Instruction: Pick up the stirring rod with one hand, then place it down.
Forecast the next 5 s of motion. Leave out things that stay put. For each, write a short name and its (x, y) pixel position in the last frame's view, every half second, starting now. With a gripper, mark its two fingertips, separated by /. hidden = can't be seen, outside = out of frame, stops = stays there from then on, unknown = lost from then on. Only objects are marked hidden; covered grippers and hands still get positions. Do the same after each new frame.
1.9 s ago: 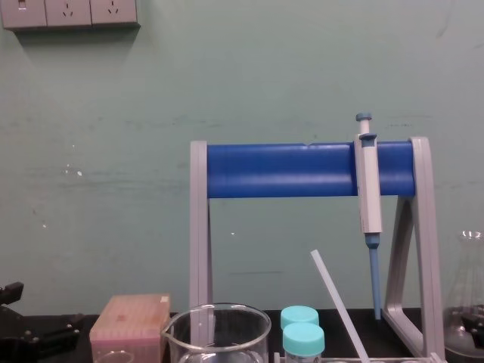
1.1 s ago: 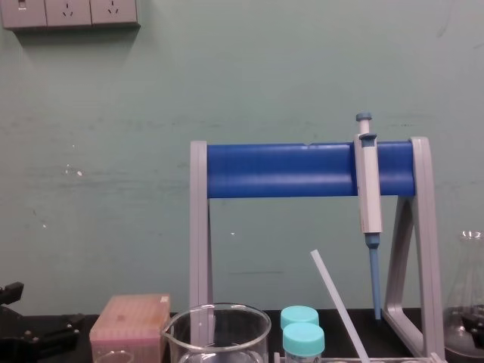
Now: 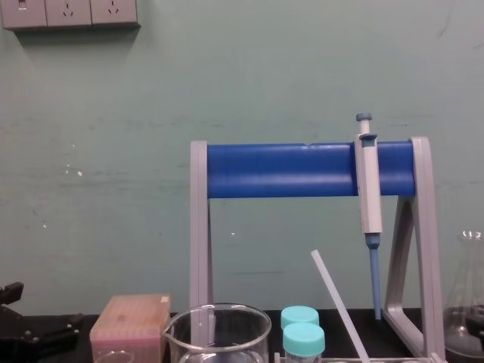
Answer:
white stirring rod: (365, 358) (365, 358) (365, 358) (365, 358) (365, 358) (365, 358) (365, 358) (365, 352) (376, 328) (393, 263) (401, 166)
right black gripper: (467, 324)/(482, 309) (432, 323)/(459, 300) (368, 316)/(407, 291) (318, 304)/(362, 283) (297, 306)/(341, 284) (298, 304)/(334, 286) (307, 299)/(328, 289) (318, 289)/(326, 286) (336, 261)/(344, 257) (363, 194)/(372, 190) (377, 99)/(387, 95)

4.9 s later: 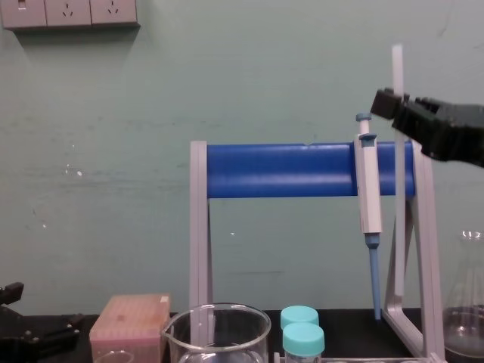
white stirring rod: (399, 171) (406, 148) (403, 154) (400, 158) (396, 160) (395, 164) (393, 168) (389, 215) (379, 267) (370, 295) (365, 319)
right black gripper: (375, 104)/(385, 99) (383, 80)/(393, 76) (379, 87)/(390, 83) (376, 91)/(386, 87) (371, 93)/(382, 89) (370, 97)/(380, 93) (368, 101)/(378, 98) (360, 150)/(370, 146) (348, 200)/(357, 196) (339, 225)/(348, 221) (332, 249)/(341, 245)

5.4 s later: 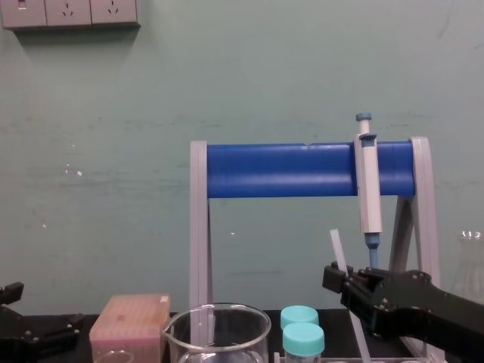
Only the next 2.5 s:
white stirring rod: (363, 346) (365, 352) (363, 356) stops
right black gripper: (325, 278)/(334, 273) (326, 283)/(334, 279) (317, 286)/(337, 275) (351, 257)/(387, 241) (417, 206)/(467, 191) outside

